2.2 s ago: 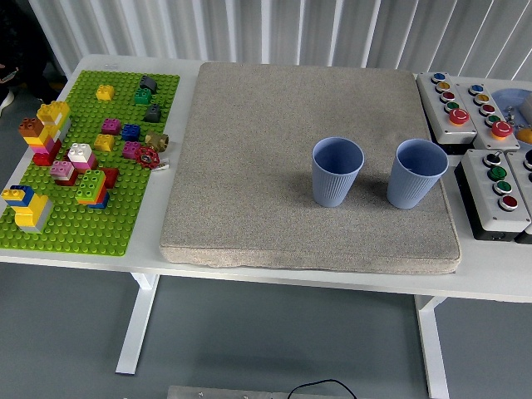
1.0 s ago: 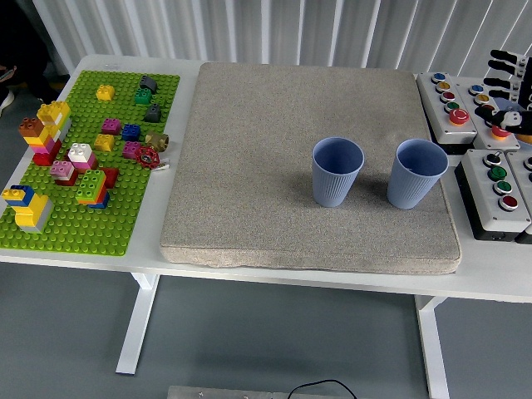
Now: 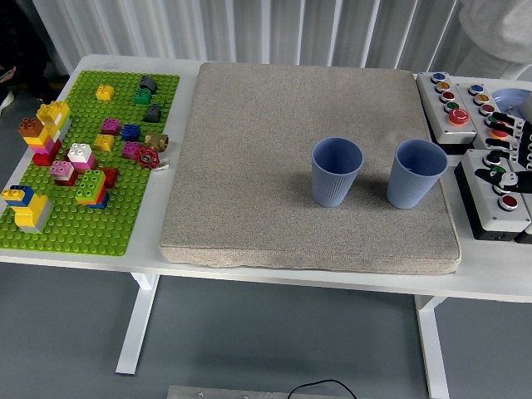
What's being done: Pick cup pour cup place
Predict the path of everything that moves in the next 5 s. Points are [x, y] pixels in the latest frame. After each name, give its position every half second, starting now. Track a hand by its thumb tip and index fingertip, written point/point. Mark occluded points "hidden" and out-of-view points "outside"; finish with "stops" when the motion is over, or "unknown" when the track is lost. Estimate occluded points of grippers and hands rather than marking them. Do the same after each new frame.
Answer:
black and white robot hand: [475, 172]/[492, 114] [456, 185]/[474, 132] [441, 199]/[459, 148] [424, 209]/[441, 160] [415, 205]/[433, 160] [405, 200]/[424, 158] [401, 196]/[421, 156] [397, 192]/[417, 153] [394, 192]/[413, 153] [393, 187]/[410, 149] [392, 185]/[406, 148]
human hand on the right: outside [477, 75]/[485, 78] [443, 71]/[451, 73] outside outside outside outside outside outside outside outside

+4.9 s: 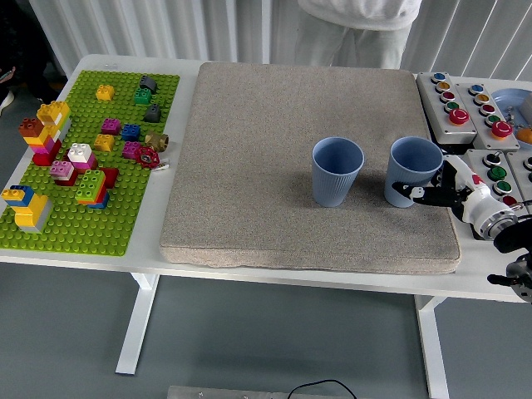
blue ribbed plastic cup: [412, 170] [409, 165] [404, 156] [398, 139] [393, 125] [390, 121] [390, 119] [388, 119] [390, 117] [384, 116] [382, 114]
black and white robot hand: [392, 185]/[407, 148] [389, 182]/[403, 144] [386, 176]/[399, 134] [381, 162]/[395, 115] [378, 151]/[390, 100] [378, 149]/[386, 95] [381, 146]/[382, 91] [382, 145]/[377, 90] [387, 142]/[378, 87] [383, 142]/[372, 86] [381, 140]/[369, 84]

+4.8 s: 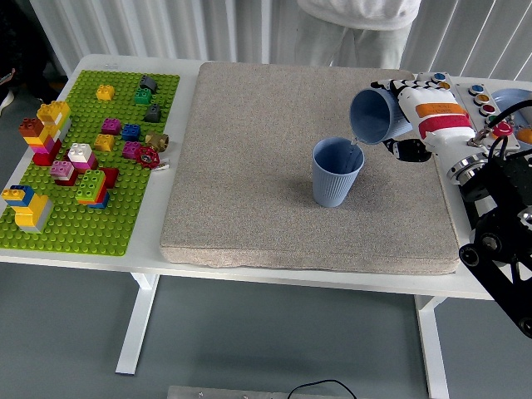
blue ribbed plastic cup: [383, 114] [380, 115] [376, 116] [374, 116] [376, 116] [375, 114] [375, 111] [372, 109] [377, 108] [377, 110] [391, 108]
black and white robot hand: [382, 140]/[371, 84] [380, 140]/[366, 84] [377, 140]/[361, 84] [377, 139]/[359, 84] [381, 139]/[360, 85] [383, 136]/[359, 82] [384, 133]/[358, 79] [381, 131]/[356, 76] [382, 131]/[361, 76] [380, 134]/[362, 79] [382, 133]/[381, 80]

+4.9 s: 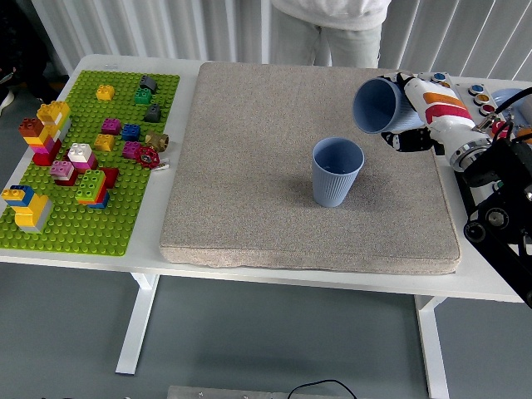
blue ribbed plastic cup: [387, 106] [405, 112] [417, 121] [421, 135] [421, 150] [408, 166] [410, 169] [409, 170] stops
black and white robot hand: [381, 133]/[377, 77] [388, 132]/[399, 88] [395, 134]/[418, 100] [401, 146]/[427, 115] [399, 161]/[426, 130] [388, 179]/[413, 146] [390, 181]/[415, 150] [387, 179]/[414, 150] [385, 178]/[413, 151] [386, 182]/[416, 153] [394, 192]/[424, 160]
human hand on the left: outside outside outside outside [431, 34]/[422, 35] [435, 36]/[427, 42] [439, 116]/[426, 139] [433, 118]/[423, 138] [429, 120]/[421, 138] outside outside

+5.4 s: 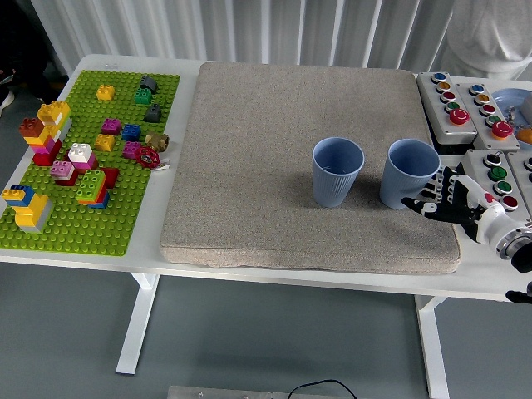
black and white robot hand: [402, 200]/[429, 163] [440, 182]/[462, 139] [472, 100]/[502, 50] [477, 14]/[513, 0] outside [516, 159]/[530, 104] [519, 158]/[530, 104] [519, 158]/[530, 104] [519, 158]/[530, 104] [521, 156]/[530, 102] [521, 155]/[530, 101]

